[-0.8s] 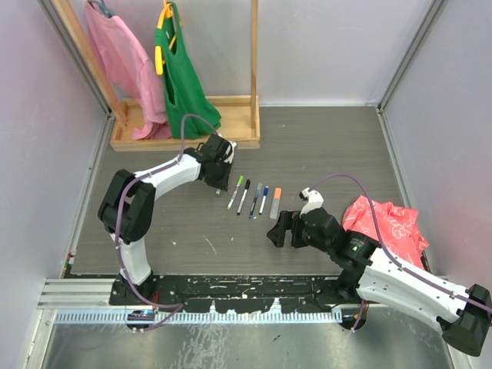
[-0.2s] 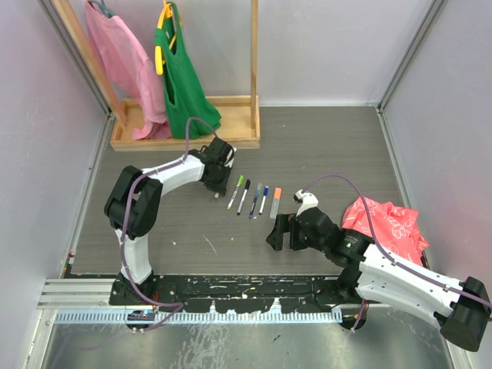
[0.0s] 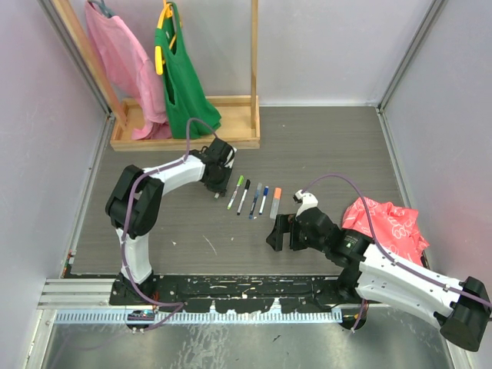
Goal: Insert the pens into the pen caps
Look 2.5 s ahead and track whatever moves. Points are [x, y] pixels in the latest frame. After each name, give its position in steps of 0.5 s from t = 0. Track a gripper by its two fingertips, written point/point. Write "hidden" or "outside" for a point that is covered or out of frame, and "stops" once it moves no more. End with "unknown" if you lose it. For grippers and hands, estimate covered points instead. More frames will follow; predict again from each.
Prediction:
robot's left gripper: [220, 193]/[224, 193] [219, 192]/[225, 193] [221, 164]/[229, 166] [192, 181]/[207, 185] [163, 204]/[188, 211] [156, 208]/[183, 213]
robot's right gripper: [268, 239]/[291, 236] [269, 240]/[292, 236] [270, 234]/[294, 230] [274, 216]/[298, 209] [287, 201]/[313, 191] [300, 201]/[327, 192]

